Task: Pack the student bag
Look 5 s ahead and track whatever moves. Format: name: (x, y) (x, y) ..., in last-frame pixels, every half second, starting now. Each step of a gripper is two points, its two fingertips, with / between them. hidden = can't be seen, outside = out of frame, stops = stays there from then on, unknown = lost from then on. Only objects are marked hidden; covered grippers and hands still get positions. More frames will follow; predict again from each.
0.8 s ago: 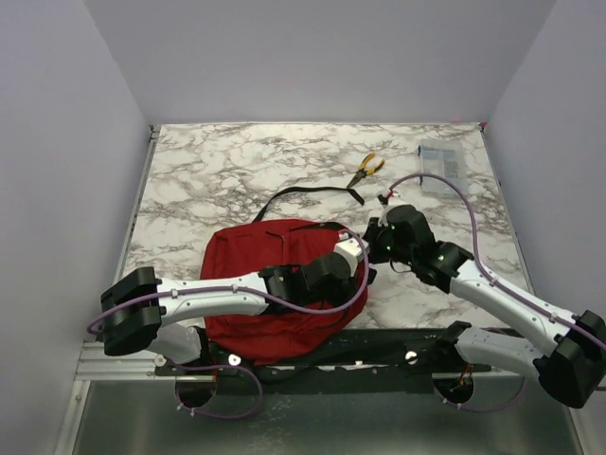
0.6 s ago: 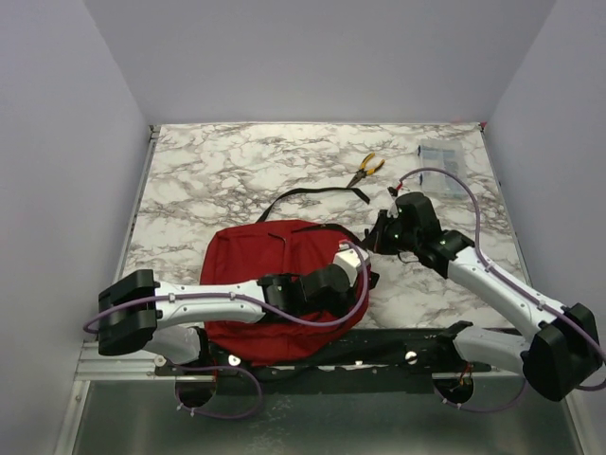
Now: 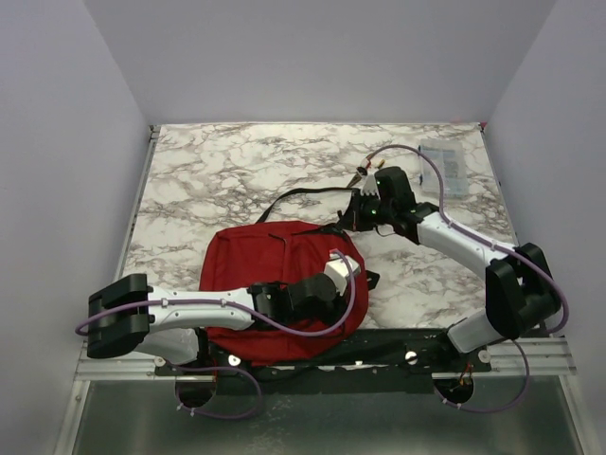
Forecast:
red backpack: (282, 289) (283, 287) (283, 287) (283, 287) (283, 287) (283, 287) (283, 288) (283, 288) (284, 288) (285, 287) (294, 279)
robot's left gripper: (349, 311)/(349, 311) (330, 274)/(351, 288) (313, 219)/(336, 220) (336, 202)/(346, 202) (338, 206)/(345, 206) (343, 208)/(344, 208) (345, 210)/(345, 210) (344, 211)/(344, 211) (328, 212)/(328, 212) (309, 211)/(313, 210) (282, 201)/(309, 201)
robot's right gripper: (339, 223)/(339, 223) (340, 215)/(340, 215) (336, 220)/(336, 220) (336, 220)/(336, 220) (335, 221)/(335, 221) (337, 220)/(337, 220) (345, 225)/(352, 223) (353, 239)/(359, 238) (360, 240)/(360, 240) (363, 239)/(363, 239) (369, 225)/(369, 225)

